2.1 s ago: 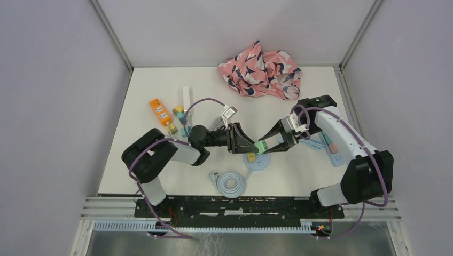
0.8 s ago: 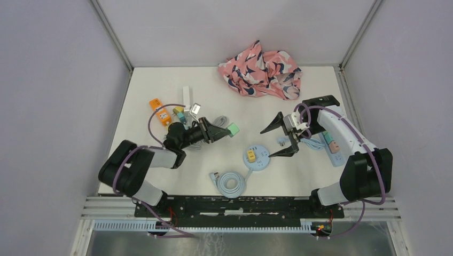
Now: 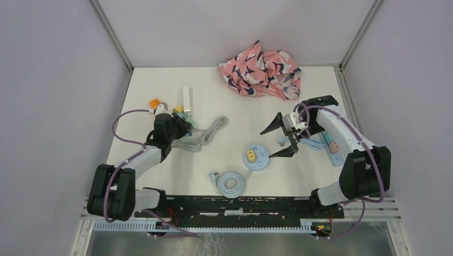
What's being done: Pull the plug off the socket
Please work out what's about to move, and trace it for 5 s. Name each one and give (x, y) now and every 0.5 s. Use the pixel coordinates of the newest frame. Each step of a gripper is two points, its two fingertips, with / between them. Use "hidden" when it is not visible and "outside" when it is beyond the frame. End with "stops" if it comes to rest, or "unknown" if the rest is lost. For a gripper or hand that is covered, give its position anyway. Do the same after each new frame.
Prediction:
robot's left gripper: (186, 126)/(190, 124) (176, 130)/(184, 122) (173, 130)/(184, 116) (191, 125)/(200, 117) (215, 128)/(224, 130) (211, 126)/(221, 129) (212, 129)/(222, 133) (222, 140)/(230, 150) (226, 143)/(234, 157) (226, 143)/(235, 155) (230, 142)/(240, 146)
robot's right gripper: (268, 155)/(261, 134) (269, 155)/(261, 134) (269, 155)/(261, 134) (270, 154)/(262, 133) (270, 154)/(263, 133) (272, 155)/(264, 136) (262, 154)/(255, 134) (257, 159)/(251, 140) (252, 162)/(247, 146) (251, 160)/(248, 152) (253, 158)/(250, 149)

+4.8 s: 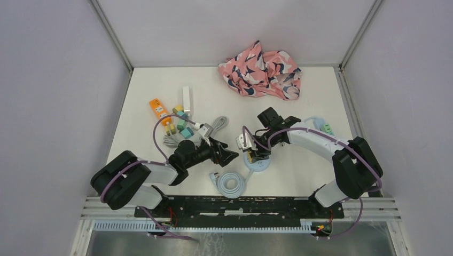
yellow plug: (251, 157) (255, 152) (256, 155) (256, 157) (256, 158) (255, 158) (253, 158) (254, 156) hidden (254, 153) (257, 150)
robot's left gripper: (228, 145)/(238, 153) (236, 142)/(243, 142) (245, 146)/(251, 146) (252, 150)/(256, 149) (254, 151)/(255, 150) (253, 149)/(255, 148) (251, 150)/(253, 149) (251, 149)/(252, 148) (249, 150)/(252, 149) (249, 146)/(251, 146) (244, 148)/(246, 147)

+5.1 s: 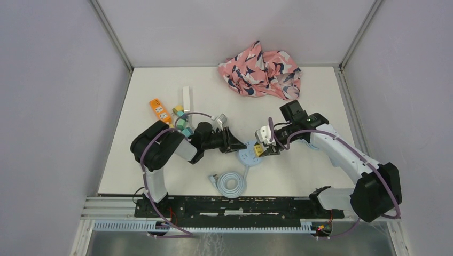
yellow plug: (258, 149) (262, 142) (264, 138) (261, 135) (257, 133) (253, 131) (251, 130) hidden (253, 128) (243, 129) (215, 123)
round blue socket: (251, 153) (243, 124) (234, 106) (231, 104) stops
robot's left gripper: (243, 147)/(246, 146) (234, 125)/(237, 123) (226, 100)/(230, 97) (212, 95)/(224, 90) (213, 114)/(223, 116) (223, 127)/(237, 134) (235, 135)/(250, 142) (242, 130)/(257, 136) (248, 129)/(253, 131) (244, 130)/(248, 132) (210, 129)/(214, 129)
robot's right gripper: (258, 155)/(255, 146) (262, 146)/(260, 137) (263, 142)/(262, 133) (259, 140)/(259, 131) (251, 130)/(254, 126) (251, 126)/(254, 126) (250, 124)/(253, 127) stops

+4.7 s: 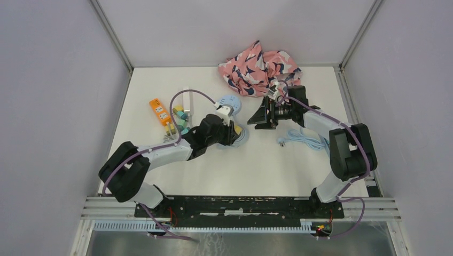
yellow plug: (237, 129) (196, 118) hidden (177, 125) hidden hidden (177, 125) hidden hidden hidden hidden
robot's left gripper: (233, 133)/(237, 135) (195, 122)/(199, 121) (178, 120)/(181, 116) (172, 125)/(179, 114) (179, 119)/(186, 109) (198, 112)/(204, 107) (193, 110)/(207, 118) (190, 116)/(204, 121) stops
robot's right gripper: (248, 122)/(255, 127) (249, 122)/(255, 126) (249, 123)/(256, 126) (249, 123)/(256, 126) (253, 124)/(260, 122) (266, 121)/(275, 106) (272, 128)/(278, 112) (292, 136)/(301, 122) (300, 143)/(308, 132) (305, 143)/(309, 137) (297, 140)/(298, 139)

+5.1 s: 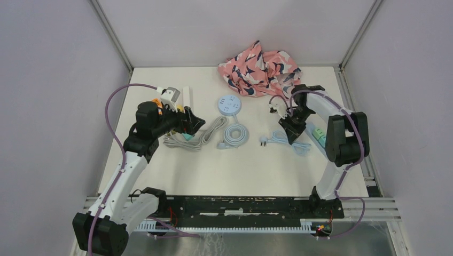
long blue power strip with plugs: (324, 144) (305, 152) (297, 156) (296, 156) (295, 157) (295, 157) (294, 157) (289, 157) (269, 156) stops
robot's left gripper: (189, 116)/(204, 121) (189, 116)/(204, 121) (188, 117)/(204, 121) (190, 118)/(205, 123) (192, 119)/(206, 124) (192, 119)/(206, 124) (192, 119)/(206, 124) (196, 118)/(209, 123) (208, 124)/(217, 127) (219, 131)/(228, 137) (237, 147)/(245, 164)
robot's right gripper: (290, 143)/(291, 141) (259, 162)/(259, 161) (242, 177)/(241, 169) (260, 152)/(257, 141) (273, 152)/(273, 135) (284, 152)/(284, 138) (285, 156)/(284, 149) (280, 156)/(279, 151) (260, 160)/(259, 155) (255, 152)/(255, 140) (269, 156)/(265, 137)

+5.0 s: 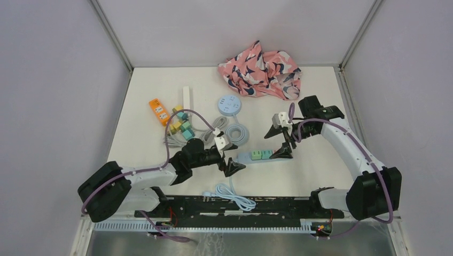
robot's left gripper: (238, 147)/(245, 165) (247, 150)/(251, 167) (249, 151)/(251, 165) (250, 153)/(252, 163) (253, 151)/(255, 163) (255, 153)/(257, 163) stops
robot's right gripper: (269, 156)/(265, 138) (274, 157)/(269, 139) (275, 156)/(270, 139) (277, 161)/(272, 146) (276, 157)/(274, 149) (275, 156)/(274, 151) (275, 157)/(273, 152) (274, 157)/(272, 152) (274, 160)/(271, 155) (276, 159)/(273, 154) (276, 156)/(274, 151)

